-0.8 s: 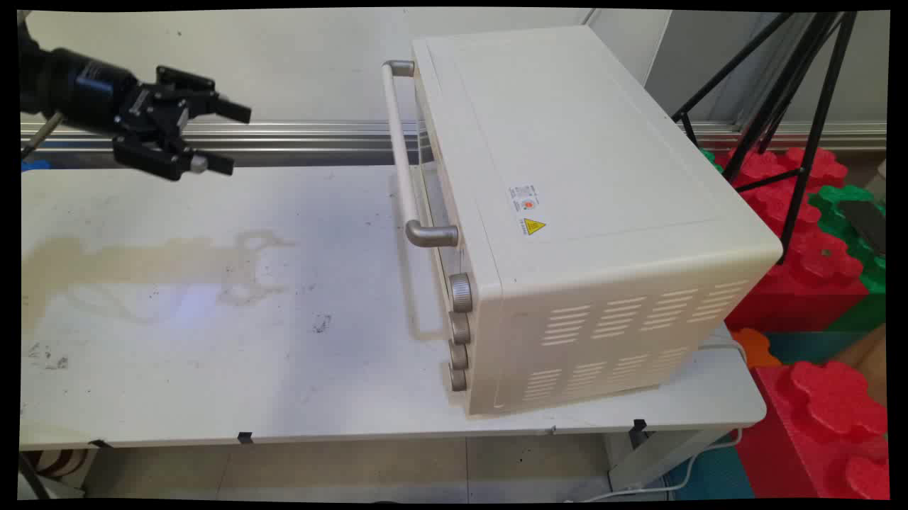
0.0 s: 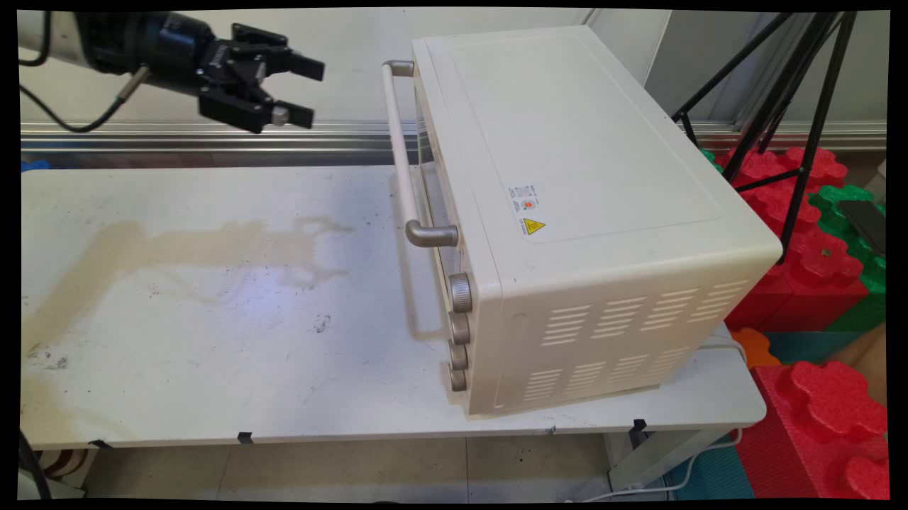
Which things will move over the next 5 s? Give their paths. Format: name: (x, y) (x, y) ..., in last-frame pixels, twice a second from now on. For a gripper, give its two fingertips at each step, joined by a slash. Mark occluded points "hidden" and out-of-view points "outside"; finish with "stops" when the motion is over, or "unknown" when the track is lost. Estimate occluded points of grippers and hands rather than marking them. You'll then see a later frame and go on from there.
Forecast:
glass oven door with handle: (431, 197) (431, 197) (431, 197) (431, 197) (431, 197) (426, 199) (422, 200) (414, 203) (399, 209) (384, 217) (373, 228)
robot gripper: (312, 119)/(324, 71) (355, 123)/(363, 76) (375, 128)/(382, 94) (395, 132)/(399, 112) (411, 137)/(414, 129) (406, 146)/(409, 137) (402, 154)/(405, 146) (391, 164)/(394, 156) (362, 182)/(366, 174) (334, 199)/(337, 191) (314, 216)/(317, 208)

